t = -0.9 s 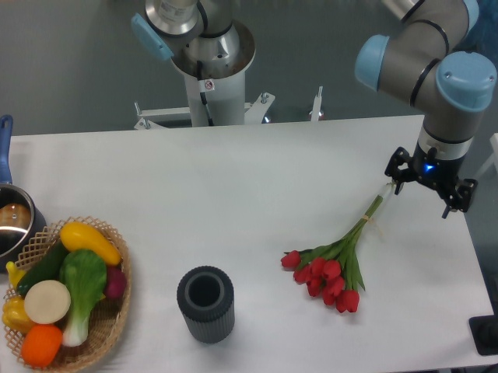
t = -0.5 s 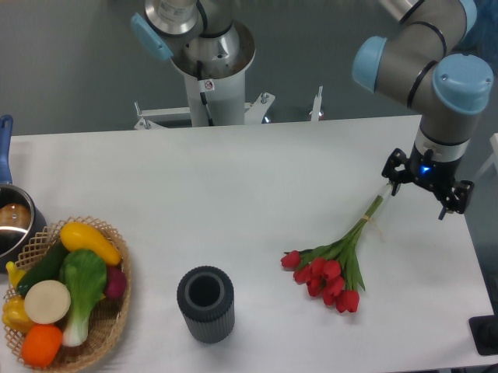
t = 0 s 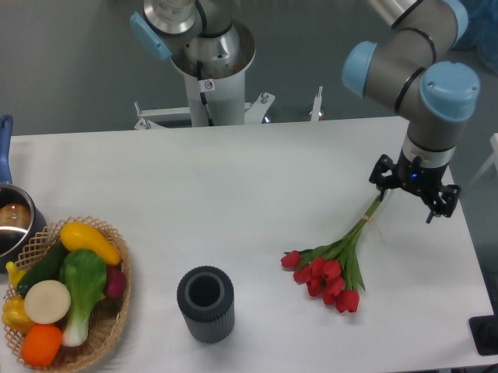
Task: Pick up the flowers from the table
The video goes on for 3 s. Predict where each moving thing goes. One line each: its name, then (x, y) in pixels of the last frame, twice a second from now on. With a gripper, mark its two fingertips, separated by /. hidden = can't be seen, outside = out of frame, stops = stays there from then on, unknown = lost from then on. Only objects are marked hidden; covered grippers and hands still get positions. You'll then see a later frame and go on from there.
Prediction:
bunch of red tulips: (338, 258) (338, 258) (338, 258) (338, 258) (340, 258) (348, 258) (370, 255)
gripper: (426, 218)/(383, 197) (410, 233)/(367, 215) (369, 246)/(332, 225) (353, 260)/(318, 238) (345, 261)/(330, 251) (348, 258)/(348, 258) (375, 253)/(375, 253)

